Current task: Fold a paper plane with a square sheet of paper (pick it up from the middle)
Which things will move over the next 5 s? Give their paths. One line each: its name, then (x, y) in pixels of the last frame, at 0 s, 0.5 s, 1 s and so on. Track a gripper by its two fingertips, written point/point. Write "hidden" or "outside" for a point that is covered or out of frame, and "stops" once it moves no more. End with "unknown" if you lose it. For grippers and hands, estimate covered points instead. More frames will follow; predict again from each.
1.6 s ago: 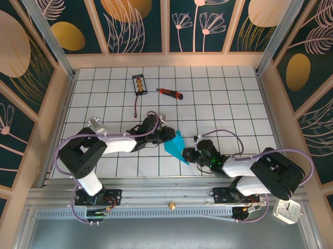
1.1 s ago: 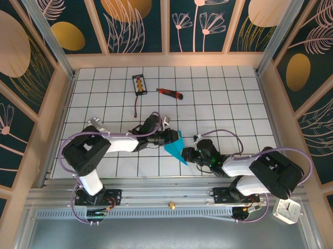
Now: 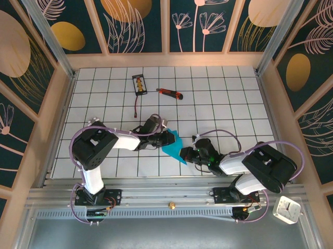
robot's left gripper: (172, 140)/(175, 140) (165, 140)/(168, 139) (168, 138)/(171, 138) (170, 138)/(173, 138) (169, 138)/(173, 137) (167, 138)/(171, 136) (166, 138)/(171, 137) (172, 136)/(174, 136) stops
robot's right gripper: (180, 152)/(180, 153) (180, 152)/(180, 153) (178, 151)/(180, 152) (176, 143)/(179, 143) (176, 144)/(176, 144) (175, 144)/(175, 145) (174, 145)/(174, 145) (174, 145)/(174, 145) (174, 145)/(174, 145) (174, 143)/(176, 144) (177, 145)/(179, 146)

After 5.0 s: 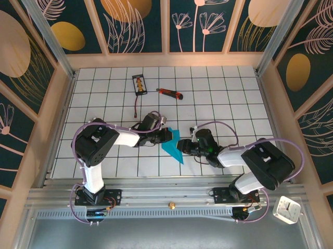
robot's right gripper: (177, 145)/(179, 146) (175, 146)/(177, 146) (173, 151)/(175, 151) (176, 154)/(177, 154) (177, 154)/(177, 154) (177, 155)/(178, 154) (177, 158)/(178, 158) (181, 162)/(181, 162) (176, 155)/(176, 155) (177, 159)/(177, 159) (180, 165)/(181, 165)

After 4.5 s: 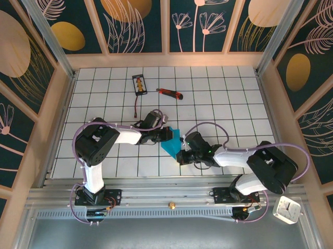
robot's left gripper: (171, 136)/(171, 136) (171, 136)/(172, 136) (171, 136)/(172, 136) (171, 136)/(172, 136) (171, 136)/(172, 136) (171, 136)/(172, 136) (172, 136)/(172, 136) (171, 133)/(173, 132) (176, 149)/(177, 149) stops
robot's right gripper: (177, 159)/(178, 159) (181, 165)/(181, 165) (177, 154)/(177, 154) (176, 156)/(177, 156) (181, 165)/(181, 165) (176, 156)/(176, 156) (178, 158)/(179, 158) stops

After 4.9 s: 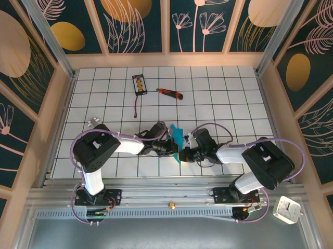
blue folded paper: (175, 142) (176, 142) (177, 142) (177, 142) (176, 143) (176, 142) (176, 142) (176, 142) (178, 140) (193, 131) (198, 131)
robot's left gripper: (178, 151)/(178, 151) (176, 146)/(177, 146) (176, 140)/(176, 140) (177, 137)/(177, 137) (176, 128)/(176, 128) (164, 115)/(166, 114) (166, 131)/(169, 130) (167, 134)/(171, 133) (167, 135)/(171, 134) (152, 116)/(157, 115) (141, 117)/(146, 115)
robot's right gripper: (179, 159)/(179, 159) (179, 159)/(179, 159) (178, 158)/(178, 158) (178, 158)/(178, 158) (178, 158)/(178, 158) (179, 158)/(179, 158) (187, 141)/(189, 142) (184, 141)/(187, 143) (183, 140)/(183, 140) (201, 113)/(201, 113) (196, 128)/(196, 128)

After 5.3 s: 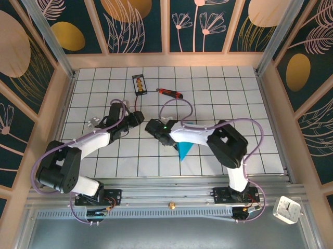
blue folded paper: (185, 140) (182, 139) (182, 139) (178, 136) (178, 136) (178, 136) (178, 136) (179, 136) stops
robot's left gripper: (136, 119)/(142, 116) (151, 131)/(156, 128) (176, 134)/(177, 133) (175, 125)/(178, 124) (170, 131)/(172, 130) (171, 141)/(171, 141) (171, 141)/(171, 140) (170, 141)/(171, 141) (171, 138)/(177, 140) (171, 141)/(179, 146) (174, 139)/(179, 143)
robot's right gripper: (173, 137)/(176, 136) (172, 130)/(176, 130) (185, 146)/(186, 147) (171, 148)/(172, 148) (187, 134)/(192, 136) (190, 137)/(195, 140) (185, 138)/(190, 141) (186, 139)/(187, 139) (184, 136)/(184, 136) stops

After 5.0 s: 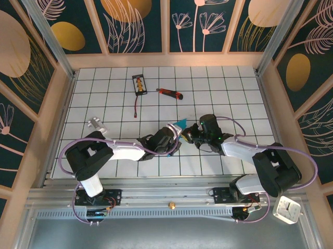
blue folded paper: (177, 134) (178, 136) (180, 137) (182, 138) (183, 141) (183, 141) (182, 141) stops
robot's left gripper: (174, 139)/(179, 143) (176, 141)/(177, 142) (175, 144)/(175, 144) (179, 141)/(179, 141) (180, 147)/(180, 147) (181, 145)/(181, 145) (180, 147)/(181, 147) stops
robot's right gripper: (182, 134)/(182, 135) (182, 135)/(182, 135) (188, 129)/(190, 133) (193, 127)/(196, 130) (192, 132)/(195, 134) (192, 133)/(195, 135) (192, 133)/(195, 135) (191, 133)/(195, 135) (187, 134)/(190, 136) (182, 139)/(184, 139) (181, 138)/(183, 138)

